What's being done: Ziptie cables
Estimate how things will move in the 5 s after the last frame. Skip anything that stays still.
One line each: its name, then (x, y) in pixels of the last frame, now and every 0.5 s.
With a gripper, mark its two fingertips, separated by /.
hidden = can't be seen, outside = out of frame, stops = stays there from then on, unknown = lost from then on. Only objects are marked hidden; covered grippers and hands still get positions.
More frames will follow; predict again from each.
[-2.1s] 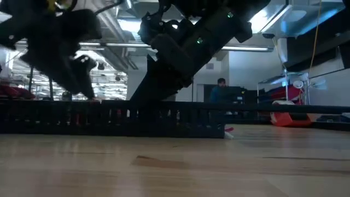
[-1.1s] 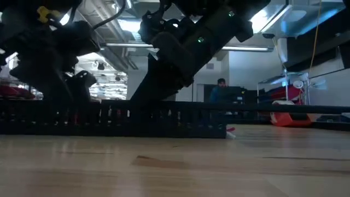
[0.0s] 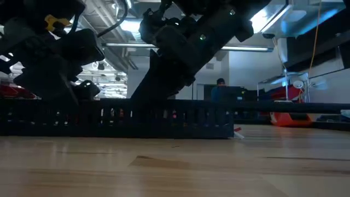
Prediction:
left gripper: (78, 112)/(90, 114) (79, 113)/(92, 113) (82, 111)/(94, 113) (85, 109)/(96, 112) (88, 106)/(98, 110) (88, 100)/(100, 104) (86, 98)/(99, 102) stops
right gripper: (125, 109)/(133, 111) (121, 108)/(130, 111) (119, 108)/(128, 110) (116, 108)/(126, 110) stops

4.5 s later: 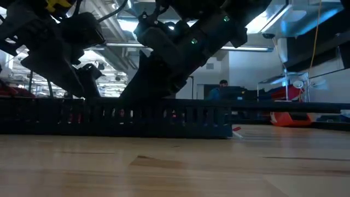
left gripper: (83, 98)/(98, 102) (84, 98)/(98, 102) (85, 98)/(98, 102) (83, 102)/(96, 104) (80, 107)/(92, 107) (76, 112)/(89, 111) (78, 109)/(87, 109) (81, 107)/(86, 108) (46, 116)/(72, 112) (40, 123)/(69, 113) (35, 126)/(61, 114)
right gripper: (114, 108)/(124, 110) (114, 108)/(124, 110) (114, 108)/(124, 110) (113, 108)/(123, 110) (113, 108)/(123, 110) (112, 109)/(122, 111) (111, 108)/(120, 110) (109, 108)/(119, 110) (86, 105)/(100, 108) (88, 106)/(101, 108) (90, 106)/(102, 109)

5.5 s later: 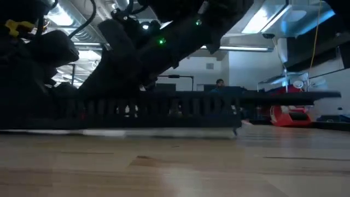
black slotted cable tray: (130, 109) (136, 116) stops
left gripper: (46, 120)/(68, 112) (55, 121)/(72, 114) (52, 102)/(66, 106) (66, 99)/(75, 101) (73, 98)/(80, 99) (75, 98)/(81, 99) stops
right gripper: (72, 99)/(87, 102) (71, 107)/(87, 109) (74, 104)/(89, 107) (76, 104)/(90, 107) (77, 104)/(90, 107) (77, 104)/(90, 107) (76, 104)/(89, 106) (75, 103)/(89, 106) (75, 103)/(89, 106) (75, 103)/(89, 106) (74, 96)/(92, 100)

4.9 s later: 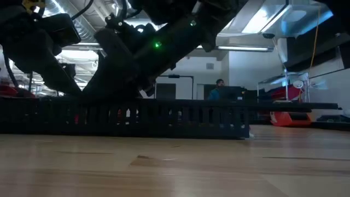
black slotted cable tray: (135, 117) (136, 118) (136, 118) (136, 118) (136, 118) (136, 118) (136, 118) (136, 118) (134, 118) (129, 119) (125, 119)
left gripper: (78, 97)/(82, 97) (79, 98)/(83, 96) (79, 98)/(83, 96) (79, 98)/(83, 96) (79, 98)/(83, 96) (79, 98)/(83, 96) (79, 98)/(83, 96) (79, 98)/(83, 96) (73, 98)/(78, 98) (49, 100)/(57, 102) (53, 100)/(60, 101)
right gripper: (75, 103)/(92, 106) (66, 66)/(92, 76) (79, 62)/(99, 70) (79, 62)/(99, 70) (79, 62)/(98, 70) (84, 66)/(98, 71) (91, 69)/(97, 73) (92, 70)/(97, 73) (95, 76)/(100, 79) (94, 97)/(100, 100) (68, 97)/(74, 100)

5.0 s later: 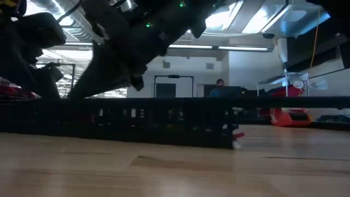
black slotted cable tray: (125, 119) (128, 119) (145, 120) (162, 121) (183, 121) (198, 121) (184, 120) (175, 120) (175, 120) (173, 120) (169, 120)
thin black zip tie: hidden hidden hidden (81, 70) (98, 74) (112, 76) (105, 78) (101, 79) (103, 78) (104, 79) (100, 81)
left gripper: (52, 100)/(60, 101) (52, 100)/(60, 101) (32, 105)/(44, 103) (12, 110)/(28, 106) (28, 125)/(48, 117) (36, 132)/(59, 124) (39, 132)/(63, 124) (51, 122)/(74, 117) (68, 107)/(92, 107) (79, 100)/(100, 103) (77, 107)/(94, 109)
right gripper: (68, 97)/(74, 100) (70, 96)/(75, 99) (92, 97)/(98, 99) (115, 98)/(120, 100) (139, 99)/(144, 101) (162, 101)/(167, 102) (149, 101)/(154, 102) (140, 101)/(145, 102) (140, 101)/(145, 102) (139, 101)/(144, 102) (137, 100)/(141, 102)

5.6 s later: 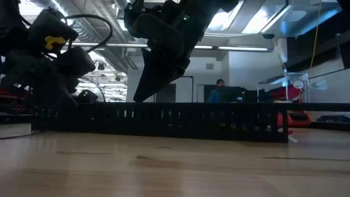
black slotted cable tray: (165, 120) (165, 119) (170, 119) (171, 119) (171, 119) (171, 119) (168, 119) (169, 119) (173, 119) (180, 119) (188, 119)
left gripper: (74, 116)/(87, 118) (75, 116)/(88, 118) (79, 114)/(90, 116) (80, 113)/(90, 116) (78, 117)/(90, 116) (76, 121)/(91, 117) (65, 109)/(85, 110) (54, 120)/(73, 116) (61, 116)/(78, 115) (74, 108)/(89, 110) (87, 100)/(101, 105)
right gripper: (134, 100)/(139, 102) (108, 99)/(112, 101) (113, 77)/(118, 79) (140, 92)/(145, 94) (136, 98)/(141, 100) (123, 99)/(128, 101) (115, 100)/(120, 102) (132, 97)/(137, 99) (156, 90)/(161, 92) (155, 86)/(160, 88) (154, 82)/(159, 83)

